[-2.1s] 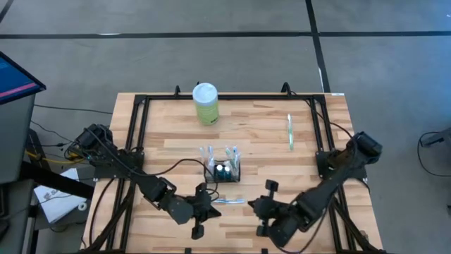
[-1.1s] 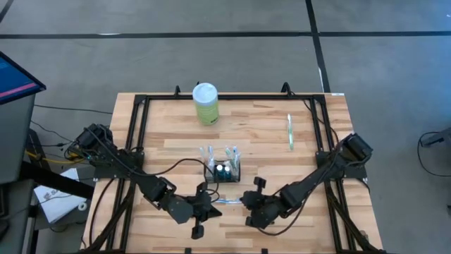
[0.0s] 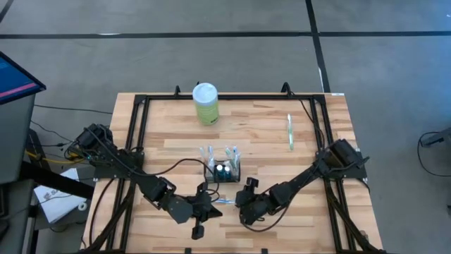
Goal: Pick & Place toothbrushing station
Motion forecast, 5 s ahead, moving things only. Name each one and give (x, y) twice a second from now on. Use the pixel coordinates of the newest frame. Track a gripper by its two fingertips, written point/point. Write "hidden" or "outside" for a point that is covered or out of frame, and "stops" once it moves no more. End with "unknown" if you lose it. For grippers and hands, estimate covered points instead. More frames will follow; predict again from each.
blue toothbrush: (228, 201) (227, 205) (226, 205) (233, 201) (238, 201) (240, 202) (241, 206) (237, 202) (233, 202) (231, 201) (230, 198)
robot's left gripper: (222, 215)/(222, 215) (222, 215)/(222, 215) (222, 215)/(222, 215) (222, 215)/(222, 215) (224, 208)/(224, 212) (227, 201)/(226, 211) (228, 198)/(227, 208) (227, 200)/(226, 210) (228, 201)/(228, 206) (227, 203)/(227, 204) (228, 201)/(228, 202)
robot's right gripper: (236, 204)/(238, 194) (231, 207)/(232, 200) (232, 205)/(232, 205) (241, 201)/(241, 201) (246, 201)/(246, 201) (246, 203)/(246, 203) (248, 206)/(248, 206) (244, 203)/(244, 203) (243, 203)/(243, 203) (242, 203)/(242, 203) (241, 208)/(241, 204)

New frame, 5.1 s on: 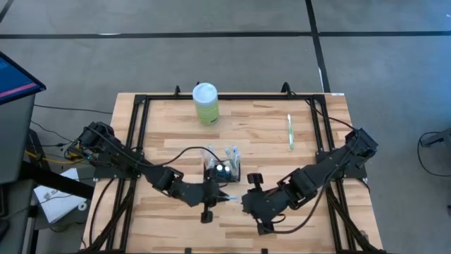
blue toothbrush: (230, 198) (225, 196) (221, 195) (218, 195) (216, 197) (215, 197) (215, 197) (215, 197) (216, 197) (219, 192) (226, 180)
robot's left gripper: (228, 198)/(228, 199) (227, 192)/(227, 193) (217, 192)/(217, 193) (210, 198)/(210, 199) (210, 198)/(210, 199) (210, 199)/(210, 200) (210, 199)/(209, 200) (210, 199)/(210, 200) (211, 197)/(210, 198) (212, 188)/(211, 195) (211, 186)/(211, 197)
robot's right gripper: (243, 210)/(242, 204) (248, 224)/(247, 217) (240, 210)/(240, 203) (232, 195)/(233, 188) (224, 201)/(225, 194) (222, 197)/(223, 190) (219, 200)/(219, 193) (218, 204)/(218, 197) (216, 198)/(216, 197) (216, 195)/(216, 194) (227, 182)/(227, 182)

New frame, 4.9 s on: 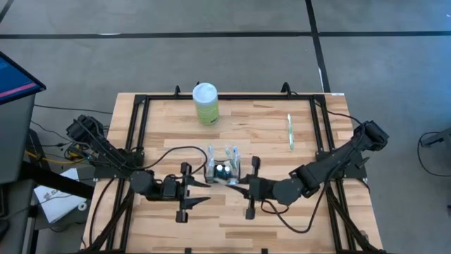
blue toothbrush: (224, 182) (232, 174) (233, 174) (234, 171) (236, 167) stops
robot's right gripper: (225, 184)/(225, 184) (231, 173)/(232, 172) (234, 171)/(234, 171) (233, 170)/(233, 170) (232, 167)/(232, 167) (233, 172)/(234, 169) (239, 172)/(240, 167) (263, 160)/(266, 157) (281, 139)/(285, 137) (282, 134)/(286, 132) (286, 127)/(290, 126)

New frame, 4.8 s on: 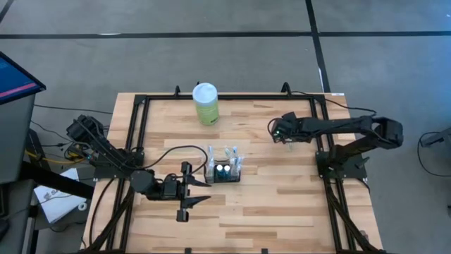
green toothbrush: (290, 132) (290, 132) (291, 132) (291, 132) (289, 130) (282, 129) (268, 127) (260, 137) (254, 153) (238, 160) (227, 164)
robot's left gripper: (212, 186)/(211, 196) (212, 186)/(211, 196) (212, 187)/(211, 196) (212, 187)/(211, 197) (212, 187)/(211, 197) (212, 187)/(211, 197) (213, 185)/(212, 194) (217, 179)/(216, 188) (223, 162)/(223, 170) (225, 156)/(224, 164) (225, 157)/(224, 165)
robot's right gripper: (287, 130)/(291, 129) (289, 124)/(293, 124) (290, 127)/(293, 126) (288, 129)/(292, 129) (288, 130)/(288, 130) (279, 126)/(280, 126) (268, 126)/(268, 125) (259, 136)/(259, 135) (253, 150)/(253, 150) (234, 160)/(234, 160) (225, 160)/(225, 159)

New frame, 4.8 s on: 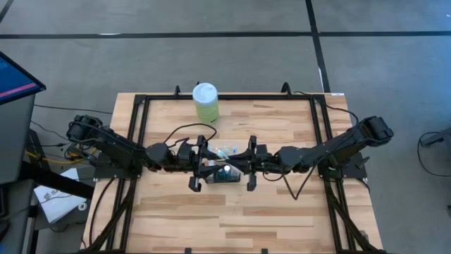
green toothbrush: (227, 164) (227, 164) (227, 167) (227, 170) (226, 169) (226, 167) (225, 166) (224, 166) (221, 167) (211, 168) (209, 167)
robot's left gripper: (225, 158)/(224, 166) (225, 156)/(224, 164) (225, 155)/(225, 163) (226, 154)/(226, 163) (226, 158)/(225, 166) (226, 155)/(225, 164) (226, 157)/(226, 159) (227, 160)/(227, 160) (219, 159)/(219, 160) (210, 159)/(210, 159) (209, 158)/(209, 158)
robot's right gripper: (226, 159)/(226, 159) (225, 161)/(225, 160) (226, 164)/(226, 163) (227, 169)/(227, 168) (226, 164)/(226, 164) (225, 162)/(225, 161) (225, 162)/(225, 161) (225, 164)/(225, 161) (226, 165)/(226, 162) (227, 170)/(227, 167) (227, 171)/(227, 168)

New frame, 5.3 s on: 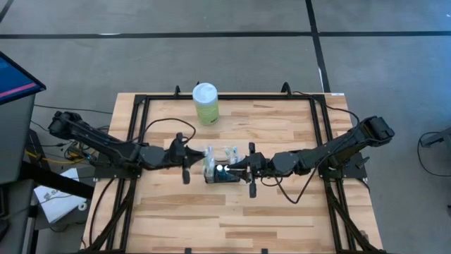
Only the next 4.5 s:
robot's left gripper: (206, 154)/(207, 154) (206, 148)/(207, 148) (202, 151)/(202, 152) (206, 157)/(206, 157) (209, 161)/(209, 162) (209, 162)/(209, 163) (208, 159)/(208, 163) (198, 160)/(199, 163) (190, 150)/(190, 154) (186, 142)/(186, 146)
robot's right gripper: (227, 171)/(227, 168) (227, 171)/(227, 168) (227, 171)/(227, 168) (226, 169)/(227, 166) (226, 169)/(227, 166) (226, 169)/(227, 166) (227, 170)/(227, 167) (226, 169)/(227, 166) (233, 160)/(233, 157) (250, 141)/(251, 138)

